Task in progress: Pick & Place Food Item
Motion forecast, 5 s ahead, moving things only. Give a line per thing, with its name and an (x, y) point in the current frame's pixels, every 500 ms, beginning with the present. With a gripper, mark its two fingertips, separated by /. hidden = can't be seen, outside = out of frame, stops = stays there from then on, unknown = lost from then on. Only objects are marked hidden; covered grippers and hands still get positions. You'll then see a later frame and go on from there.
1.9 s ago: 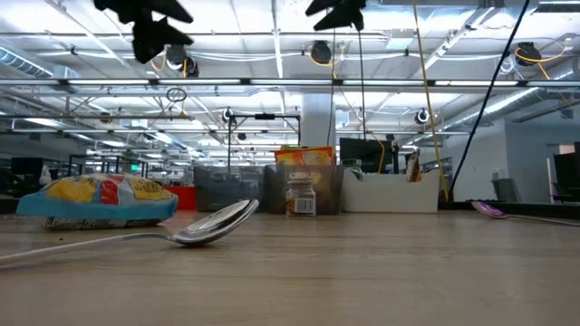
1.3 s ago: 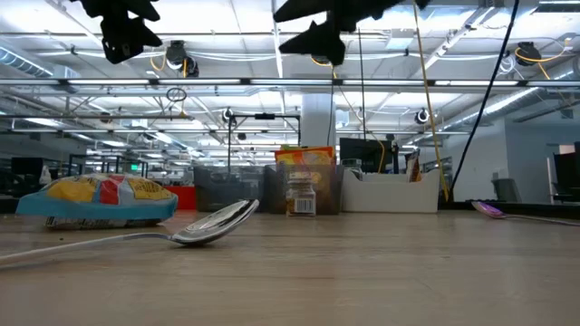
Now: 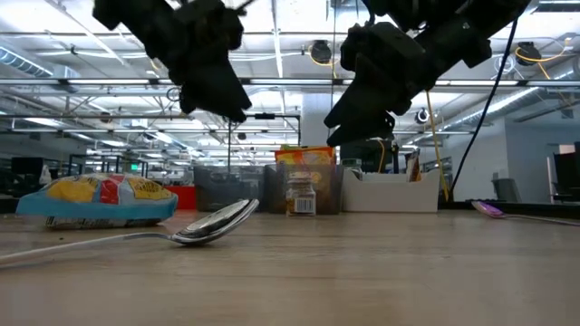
robot's left gripper: (245, 117)/(249, 104) (252, 140)/(259, 124) (262, 155)/(272, 147) (233, 166)/(241, 160) (208, 50)/(211, 25) (184, 103)/(187, 84) (199, 141)/(202, 133) (240, 158)/(241, 146) (267, 191)/(275, 183) (286, 206)/(300, 201) (296, 211)/(316, 207)
robot's right gripper: (327, 128)/(331, 146) (333, 134)/(337, 153) (331, 138)/(338, 155) (327, 135)/(336, 154) (310, 118)/(321, 138) (307, 114)/(320, 137) (307, 116)/(321, 138) (308, 118)/(322, 139) (310, 122)/(324, 142) stops

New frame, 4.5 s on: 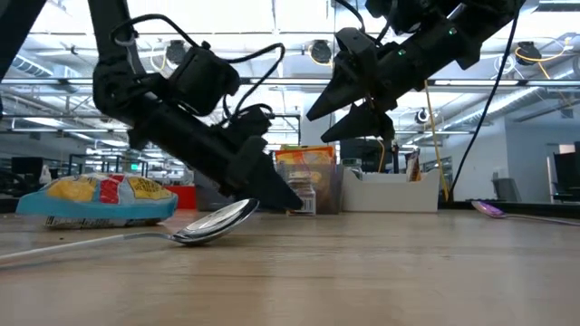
small glass spice jar: (301, 194) (301, 194) (301, 194) (301, 193) (293, 188) (279, 135) (274, 60) (278, 37) (280, 22) (285, 25) (285, 28)
robot's left gripper: (286, 206)/(300, 201) (296, 211)/(316, 207) (298, 213)/(319, 208) (301, 213)/(313, 211) (303, 210)/(314, 206) (290, 165)/(293, 157) (281, 72)/(277, 42) (277, 8)/outside (283, 42)/(285, 15) (288, 48)/(292, 23) (289, 49)/(292, 26)
robot's right gripper: (310, 121)/(324, 142) (310, 122)/(324, 142) (310, 124)/(324, 143) (310, 124)/(324, 143) (310, 124)/(324, 143) (323, 84)/(333, 109) (314, 14)/(313, 42) outside outside/(295, 5) outside/(283, 29) (283, 7)/(284, 37)

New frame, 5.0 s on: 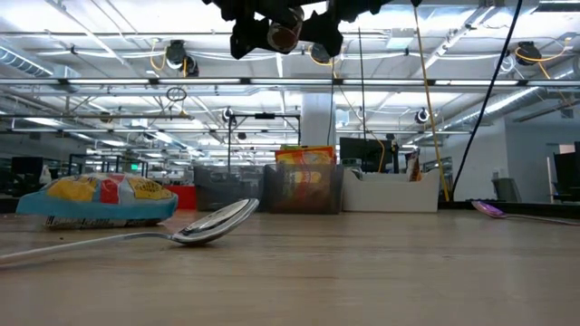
small glass spice jar: (285, 28) (285, 30) (285, 30) (285, 27) (310, 36) (346, 53) (360, 99) (373, 139) (374, 165) (371, 180) hidden
robot's left gripper: (289, 49)/(292, 26) (289, 49)/(292, 27) (289, 49)/(292, 26) (295, 45)/(299, 9) (281, 33)/(283, 0) (242, 26)/outside (224, 29)/outside (234, 41)/(234, 6) (254, 56)/(258, 24) (259, 60)/(263, 28) (258, 61)/(263, 29)
robot's right gripper: (283, 7)/(284, 37) (284, 13)/(285, 33) (284, 11)/(284, 31) (284, 12)/(284, 31) (309, 20)/(309, 37) (343, 44)/(347, 53) (356, 99)/(364, 106) (366, 132)/(376, 135) (368, 158)/(376, 161) (371, 175)/(379, 176) (373, 177)/(381, 178)

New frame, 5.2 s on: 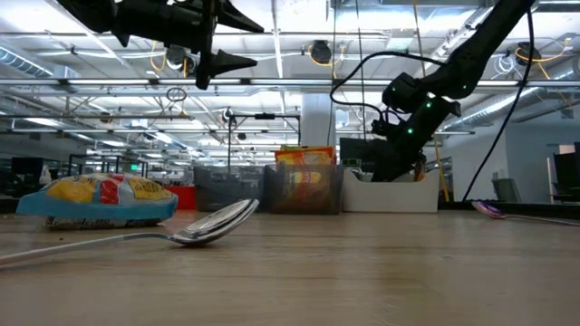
robot's left gripper: (258, 61)/(263, 29) (258, 61)/(263, 29) (258, 61)/(263, 29) (258, 61)/(263, 29) (258, 60)/(263, 28) (259, 59)/(263, 26) (257, 22)/outside outside outside outside outside
robot's right gripper: (375, 183)/(382, 183) (371, 187)/(379, 187) (371, 187)/(379, 187) (367, 179)/(378, 180) (362, 146)/(372, 147) (351, 69)/(361, 81) (331, 23)/(336, 45) outside/(330, 15) outside/(370, 14) outside/(390, 17) (431, 90)/(427, 110)

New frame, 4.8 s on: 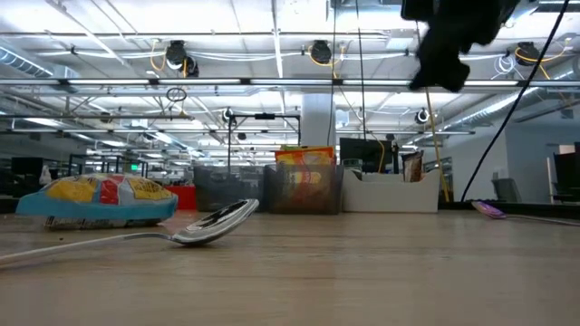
iridescent purple spoon: (529, 216) (529, 216) (529, 216) (529, 216) (529, 216) (529, 216) (529, 216) (533, 216) (537, 215) (539, 212) (519, 194)
robot's left gripper: outside outside (267, 7)/outside (248, 9)/outside (257, 14)/outside (257, 17)/outside stops
robot's right gripper: (415, 61)/(412, 89) (429, 112)/(432, 124) (455, 156)/(463, 162) (477, 173)/(484, 179) (483, 191)/(489, 194) (486, 199)/(492, 202) (480, 206)/(487, 209) (488, 208)/(492, 210) (494, 207)/(497, 209) (494, 208)/(494, 208) (472, 194)/(472, 194)

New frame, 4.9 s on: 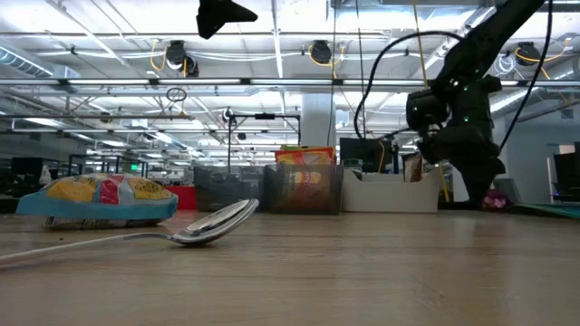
iridescent purple spoon: (533, 206) (463, 144) (352, 54) (334, 39) (319, 25) (320, 19) (319, 16) (319, 13) (278, 40) (247, 72) (239, 110)
robot's left gripper: (256, 18)/outside (255, 22)/outside (278, 50)/(277, 8) (311, 41)/outside (317, 40)/outside (321, 22)/(322, 13) (320, 17)/(320, 15) (314, 11)/(314, 10) (280, 24)/(280, 23) (238, 80)/(238, 80) (233, 119)/(233, 119)
robot's right gripper: (482, 202)/(482, 202) (424, 134)/(424, 134) (349, 53)/(349, 53) (339, 26)/(339, 26) (338, 20)/(338, 20) (338, 15)/(338, 15) (337, 8)/(337, 10) outside/(345, 15) outside/(359, 4) (355, 12)/(359, 33) (349, 37)/(356, 55)

